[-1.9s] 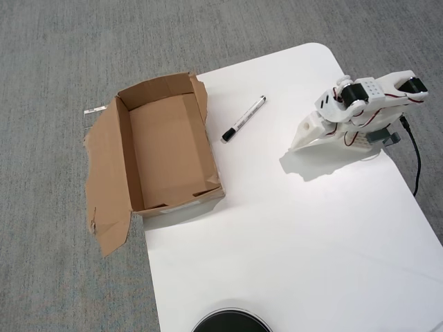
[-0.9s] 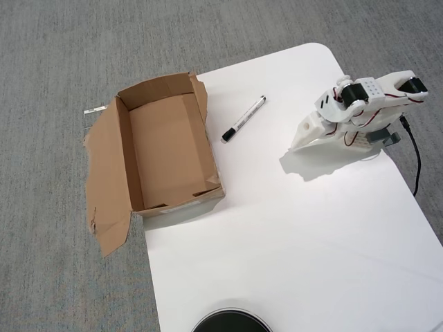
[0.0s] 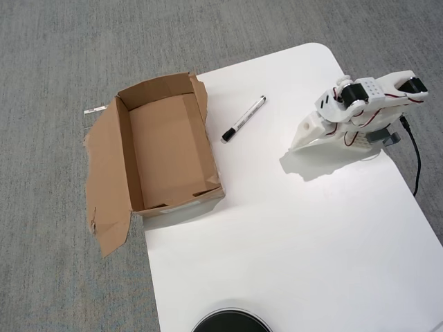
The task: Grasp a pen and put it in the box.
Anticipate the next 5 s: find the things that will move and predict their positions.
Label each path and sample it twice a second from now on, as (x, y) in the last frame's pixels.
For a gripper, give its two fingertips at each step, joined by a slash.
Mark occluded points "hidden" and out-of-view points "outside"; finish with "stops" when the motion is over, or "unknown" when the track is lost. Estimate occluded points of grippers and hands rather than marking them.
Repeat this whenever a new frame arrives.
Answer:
gripper: (295, 147)/(295, 147) (295, 147)/(295, 147) (295, 147)/(295, 147) (295, 147)/(295, 147) (295, 147)/(295, 147) (293, 146)/(293, 146) (286, 132)/(286, 132) (274, 114)/(274, 114) (242, 79)/(243, 80) (248, 76)/(248, 76) (248, 76)/(248, 76)

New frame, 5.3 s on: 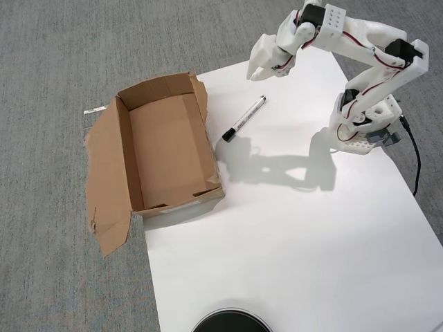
gripper: (248, 80)/(248, 80) (252, 80)/(253, 80) (256, 95)/(257, 95) (257, 96)/(257, 96) (257, 95)/(257, 95) (257, 95)/(257, 95) (252, 95)/(252, 95) (231, 88)/(231, 88) (227, 82)/(227, 82) (236, 88)/(236, 88) (235, 91)/(235, 91)

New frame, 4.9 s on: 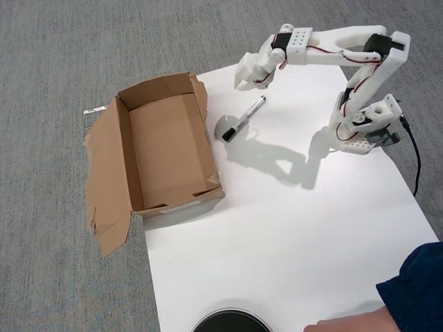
gripper: (236, 89)/(236, 89) (240, 99)/(241, 99) (242, 101)/(242, 101) (242, 101)/(243, 102) (242, 101)/(244, 102) (242, 102)/(262, 110) (236, 105)/(256, 113) (240, 110)/(260, 117) (242, 113)/(262, 120) (239, 112)/(257, 119) (250, 117)/(253, 117)

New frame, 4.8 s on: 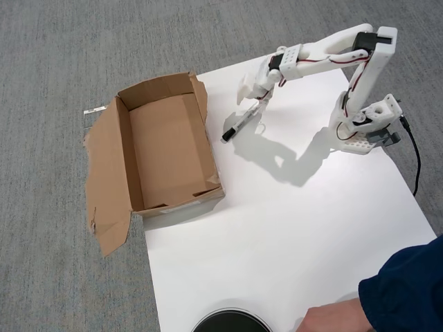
white marker with black cap: (244, 119) (243, 118) (239, 111) (232, 96) (226, 79) (217, 70) (198, 73) (175, 80) (153, 87) (151, 105) (154, 114)
gripper: (245, 115)/(260, 120) (250, 117)/(252, 117) (240, 103)/(241, 104) (231, 83)/(232, 84) (229, 63)/(231, 65) (217, 54)/(218, 56) (200, 56)/(201, 59) (175, 64)/(176, 66) (156, 69)/(158, 71) (157, 81)/(159, 83) (162, 103)/(164, 104)

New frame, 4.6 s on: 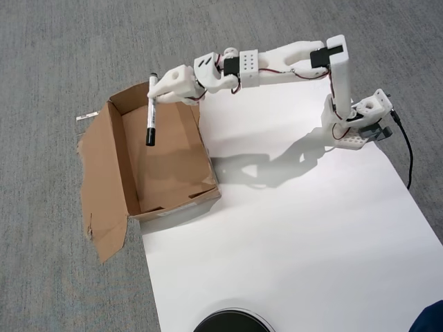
white marker with black cap: (152, 109) (155, 115) (158, 120) (158, 120) (156, 122) (162, 115) (162, 126) (162, 141) (161, 155) (161, 164) (161, 164)
gripper: (157, 90)/(159, 91) (162, 104)/(164, 105) (163, 104)/(164, 105) (163, 104)/(164, 105) (164, 106)/(167, 108) (164, 106)/(167, 108) (162, 102)/(165, 104) (155, 78)/(158, 81) (178, 79)/(180, 82) (208, 85)/(210, 87) (231, 101)/(233, 104)

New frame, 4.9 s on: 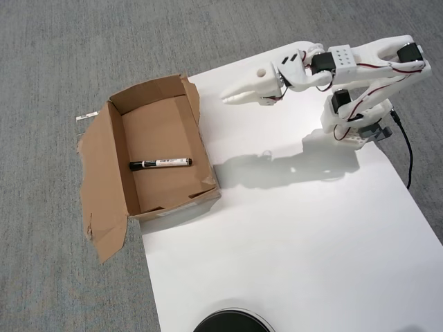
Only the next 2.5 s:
gripper: (227, 97)/(229, 99) (245, 109)/(246, 111) (252, 118)/(253, 120) (255, 122)/(255, 124) (263, 135)/(265, 136) (276, 142)/(278, 142)

